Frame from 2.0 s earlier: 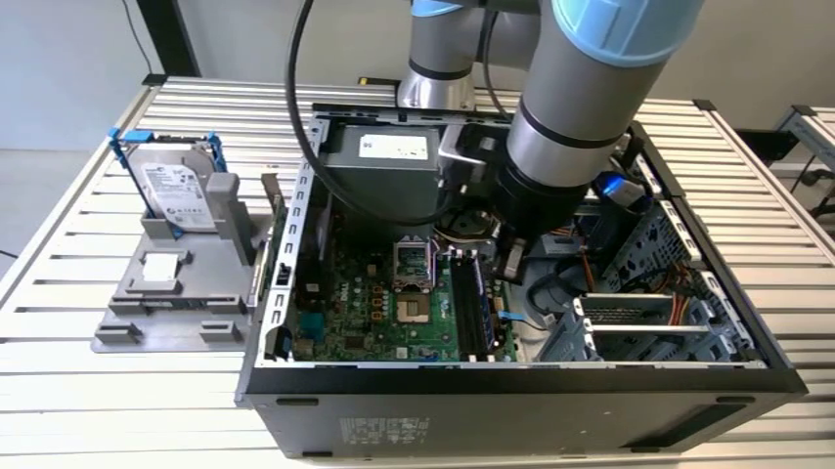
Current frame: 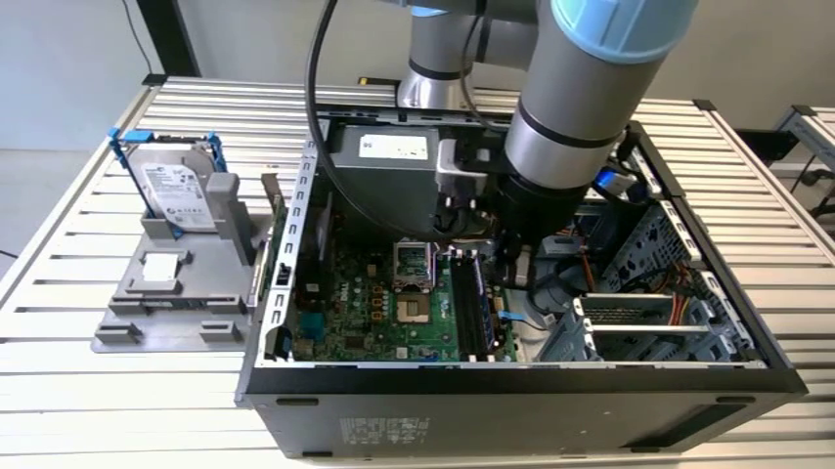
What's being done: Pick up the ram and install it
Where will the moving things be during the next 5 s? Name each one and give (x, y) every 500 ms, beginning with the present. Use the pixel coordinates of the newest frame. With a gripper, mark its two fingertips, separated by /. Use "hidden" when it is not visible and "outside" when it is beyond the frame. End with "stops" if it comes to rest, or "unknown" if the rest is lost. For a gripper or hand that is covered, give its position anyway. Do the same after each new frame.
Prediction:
gripper: (497, 281)/(497, 281) (495, 280)/(495, 280) (493, 282)/(493, 282) (492, 286)/(492, 286) (490, 291)/(490, 291) (488, 295)/(488, 295) (488, 293)/(488, 293) (493, 282)/(493, 282) (497, 270)/(497, 270) (502, 257)/(502, 257) (502, 254)/(502, 254)

